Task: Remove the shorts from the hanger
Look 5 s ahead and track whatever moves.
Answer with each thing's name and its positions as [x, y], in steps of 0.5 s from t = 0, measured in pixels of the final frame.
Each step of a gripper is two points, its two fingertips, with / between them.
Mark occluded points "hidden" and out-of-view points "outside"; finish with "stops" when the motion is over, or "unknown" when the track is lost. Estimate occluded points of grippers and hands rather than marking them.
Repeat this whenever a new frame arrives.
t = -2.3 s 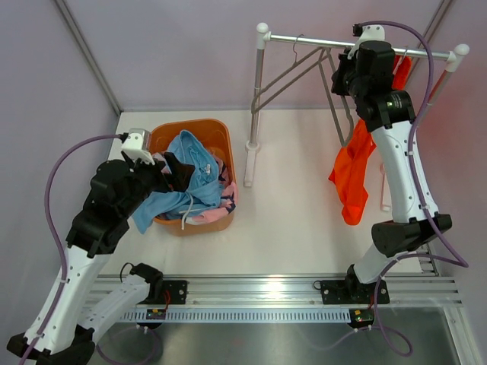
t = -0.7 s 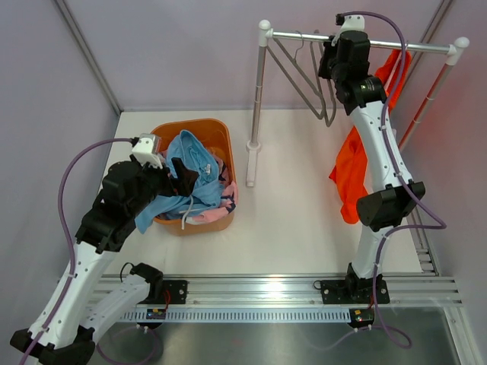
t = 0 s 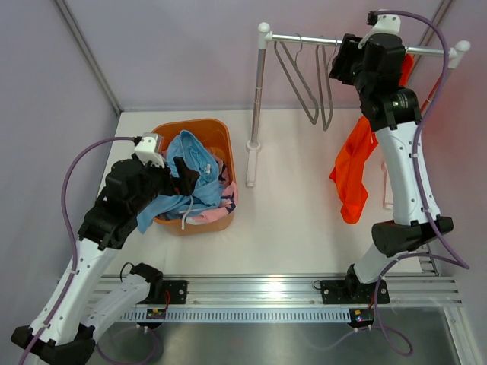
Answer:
orange shorts: [367, 144] [367, 144] [367, 144] [367, 144] [367, 144] [367, 140] [366, 134] [354, 165] [333, 196] [324, 207] [323, 209]
pink hanger: hidden hidden [387, 100] [387, 100] [387, 100] [387, 94] [385, 83] [366, 120] [328, 166] [317, 194] [317, 198]
robot's left gripper: [171, 169]/[198, 173] [172, 169]/[199, 173] [172, 169]/[199, 173] [172, 169]/[199, 173] [172, 169]/[199, 173] [173, 170]/[200, 173] [173, 170]/[200, 173] [174, 170]/[201, 174] [194, 173]/[219, 182] [264, 173]/[293, 188] [280, 168]/[309, 179]
robot's right gripper: [336, 61]/[355, 64] [379, 58]/[397, 64] [396, 70]/[410, 77] [390, 75]/[402, 81] [391, 79]/[396, 81] [392, 79]/[392, 79] [392, 75]/[392, 75] [374, 117]/[374, 117] [331, 168]/[331, 168] [312, 192]/[312, 192] [313, 194]/[313, 194]

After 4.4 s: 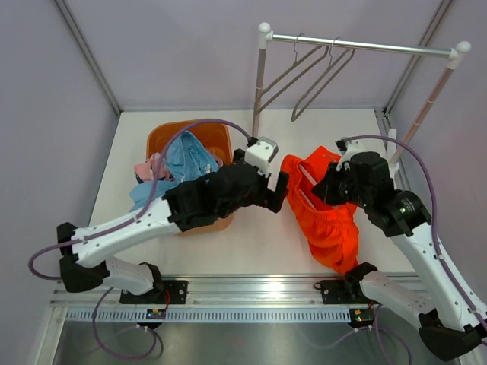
orange shorts: [324, 207] [323, 209] [324, 209] [324, 209] [324, 208] [324, 208] [327, 211] [328, 220] [327, 234] [282, 281] [270, 208]
pink hanger: [317, 193] [317, 198] [318, 198] [319, 196] [322, 191] [324, 187] [328, 184] [329, 171] [327, 149] [336, 134] [342, 136]
robot's left gripper: [258, 174]/[286, 189] [279, 166]/[309, 178] [273, 179]/[301, 191] [287, 174]/[301, 179] [296, 171]/[296, 171] [294, 153]/[294, 153] [290, 167]/[291, 167] [303, 189]/[303, 189] [322, 269]/[322, 270] [283, 287]/[283, 287] [248, 136]/[248, 136]
robot's right gripper: [315, 190]/[315, 190] [313, 194]/[313, 194] [314, 194]/[314, 194] [314, 194]/[314, 194] [318, 194]/[318, 194] [322, 192]/[322, 192] [329, 188]/[329, 188] [334, 176]/[334, 176] [330, 141]/[330, 141] [342, 116]/[342, 116] [344, 122]/[344, 122]

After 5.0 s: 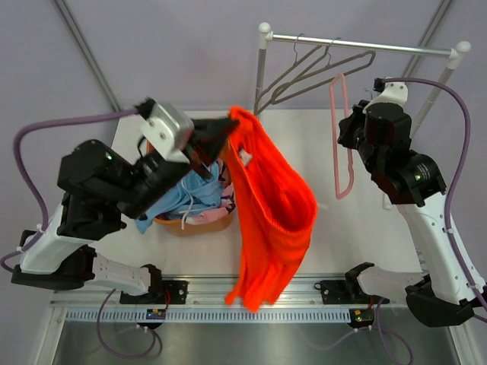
orange shorts: [270, 207] [169, 137] [146, 138] [187, 146] [194, 162] [192, 172] [191, 168] stops
pink hanger: [342, 136] [341, 142] [340, 147] [342, 151] [349, 155] [365, 147] [370, 122] [362, 85] [361, 78] stops
grey hanger: [323, 77] [323, 77] [323, 78] [324, 79] [326, 80] [323, 80] [322, 80] [323, 84] [329, 85] stops
robot's left gripper: [237, 118]/[237, 119] [116, 33]/[116, 33] [105, 31]/[105, 31] [149, 26]/[149, 26] [174, 119]/[179, 119] [176, 142]/[205, 138] [170, 173]/[197, 177] [166, 184]/[194, 190] stops
robot's right gripper: [345, 123]/[345, 123] [343, 128]/[343, 128] [342, 134]/[342, 134] [342, 138]/[342, 138] [352, 142]/[352, 142] [370, 137]/[370, 137] [374, 108]/[374, 108] [364, 74]/[364, 74] [363, 65]/[363, 65] [366, 67]/[366, 67] [361, 67]/[361, 67]

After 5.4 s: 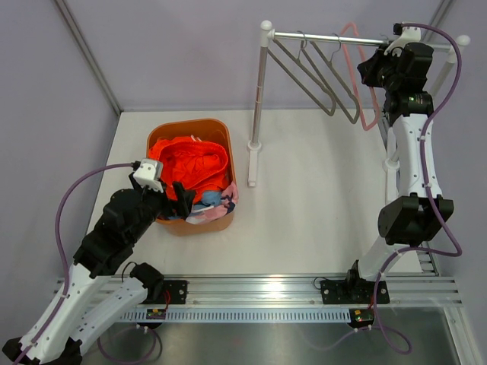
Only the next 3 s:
pink hanger: [361, 76] [361, 78] [365, 80] [368, 87] [369, 82] stops
robot's right gripper: [361, 67]/[361, 67] [362, 69]/[362, 69] [363, 71]/[365, 71] [365, 68]/[373, 70] [376, 70]/[395, 77] [354, 113]/[379, 120] [296, 173]/[319, 172]

